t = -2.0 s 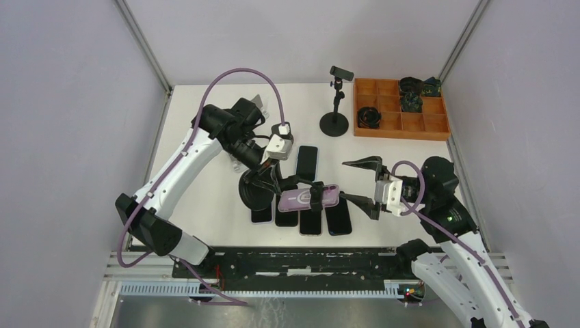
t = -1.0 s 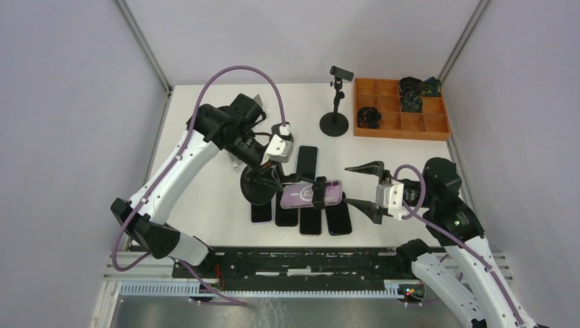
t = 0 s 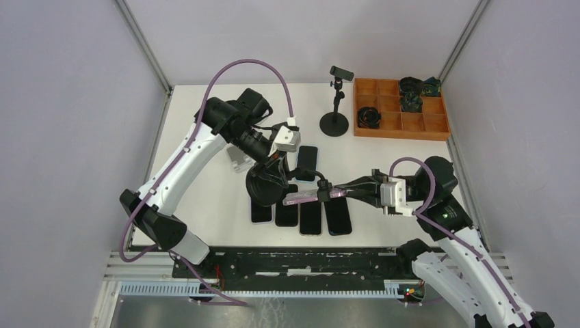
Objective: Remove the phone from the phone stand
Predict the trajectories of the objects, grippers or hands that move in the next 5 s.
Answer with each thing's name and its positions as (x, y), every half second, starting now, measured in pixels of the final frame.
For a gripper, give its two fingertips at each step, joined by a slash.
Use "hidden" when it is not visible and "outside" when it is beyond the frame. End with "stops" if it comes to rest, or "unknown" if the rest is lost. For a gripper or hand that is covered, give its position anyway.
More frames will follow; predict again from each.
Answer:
phone with purple case: (314, 195) (304, 206) (299, 202) (294, 200) (302, 192) (307, 187) (307, 186) (306, 190) (307, 194) (321, 164) (335, 133)
black round-base clamp phone stand: (283, 185) (278, 211) (277, 210) (274, 209) (284, 195) (290, 194) (291, 195) (294, 201) (300, 207) (291, 206) (282, 205)
robot's left gripper: (290, 183)/(289, 185) (297, 172)/(288, 192) (298, 184)/(288, 203) (297, 198)/(295, 201) (304, 186)/(302, 190) (308, 182)/(305, 186) (310, 177)/(307, 182) (307, 188)/(304, 192) (305, 198)/(302, 202) (304, 196)/(301, 200) (288, 210)/(285, 214)
robot's right gripper: (335, 188)/(335, 188) (320, 196)/(320, 195) (314, 189)/(314, 188) (304, 187)/(304, 186) (305, 187)/(302, 160) (318, 192)/(314, 165) (315, 186)/(311, 173) (310, 177)/(308, 174) (307, 179)/(305, 176) (316, 166)/(315, 163) (336, 129)/(336, 126)

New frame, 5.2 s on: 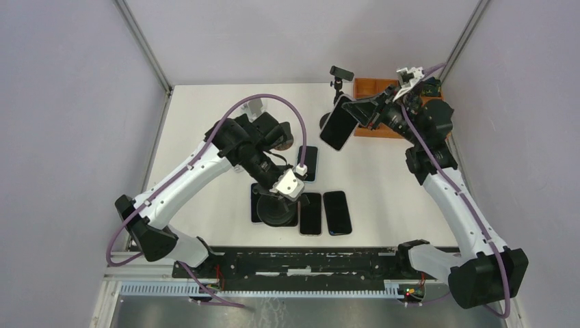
phone with purple case: (340, 122) (352, 164) (344, 165) stops
black round-base clamp phone stand: (278, 205) (277, 202) (276, 202) (278, 200) (281, 194) (280, 182) (279, 168) (278, 172) (277, 177) (291, 171) (308, 145)
robot's left gripper: (290, 201)/(287, 205) (290, 197)/(287, 202) (288, 197)/(285, 202) (288, 197)/(285, 202) (293, 187)/(291, 192) (297, 165)/(296, 170) (293, 155)/(291, 160) (287, 171)/(285, 175) (284, 169)/(282, 174) (292, 148)/(280, 177) (252, 113)/(260, 141)
robot's right gripper: (345, 103)/(346, 102) (354, 153)/(356, 153) (339, 146)/(341, 146) (332, 148)/(343, 147) (347, 129)/(370, 127) (336, 147)/(355, 134) (324, 160)/(335, 143) (295, 173)/(305, 153) (287, 169)/(289, 165) (295, 163)/(298, 159) (319, 128)/(324, 125)

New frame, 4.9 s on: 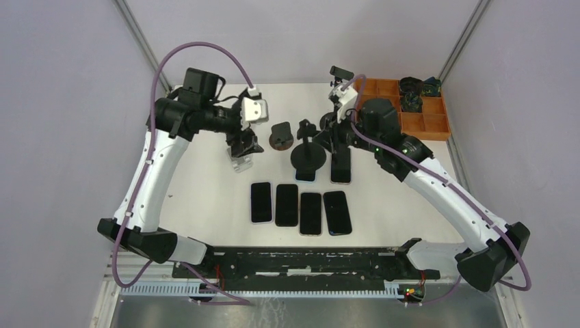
black round-base clamp phone stand: (308, 150) (307, 122) (310, 112) (307, 115) (304, 120) stops
robot's left gripper: (262, 119)/(264, 150) (234, 111)/(254, 128) (229, 110)/(253, 121) (231, 114)/(254, 125) (229, 115)/(252, 125) (230, 116)/(252, 126) (229, 118)/(251, 127) (209, 140)/(231, 145) (216, 151)/(237, 157) (222, 142)/(242, 147) (217, 143)/(238, 147)
robot's right gripper: (314, 137)/(318, 134) (314, 109)/(318, 107) (314, 99)/(319, 97) (309, 109)/(314, 107) (307, 113)/(312, 112) (303, 115)/(308, 114) (299, 113)/(323, 107) (341, 143)/(368, 141) (402, 172)/(428, 183) (417, 168)/(442, 183) (415, 162)/(440, 176)

